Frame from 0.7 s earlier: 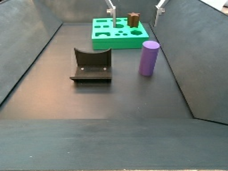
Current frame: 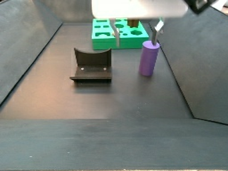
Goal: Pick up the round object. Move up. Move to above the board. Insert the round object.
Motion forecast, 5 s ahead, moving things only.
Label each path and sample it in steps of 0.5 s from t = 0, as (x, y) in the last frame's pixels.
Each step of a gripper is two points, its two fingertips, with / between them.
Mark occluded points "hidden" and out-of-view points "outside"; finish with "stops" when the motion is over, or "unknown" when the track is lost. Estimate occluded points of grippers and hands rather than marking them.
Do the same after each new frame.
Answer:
purple cylinder: (149, 58) (149, 58) (149, 58) (147, 57) (146, 57) (146, 53) (153, 39) (159, 25) (167, 10) (173, 2) hidden
gripper: (120, 44)/(151, 43) (132, 59)/(160, 57) (134, 58)/(159, 56) (140, 56)/(151, 55) (140, 55)/(151, 54) (140, 51)/(151, 50) (143, 38)/(155, 37) (152, 23)/(165, 22) (161, 0)/outside outside outside

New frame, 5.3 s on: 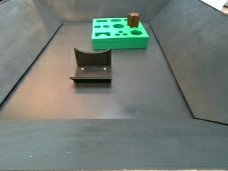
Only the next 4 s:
purple cylinder: hidden hidden hidden hidden hidden (120, 2) (119, 6) (119, 12) (120, 19)
gripper: outside outside outside outside outside outside outside (114, 8)/(123, 9) (115, 18)/(123, 18)

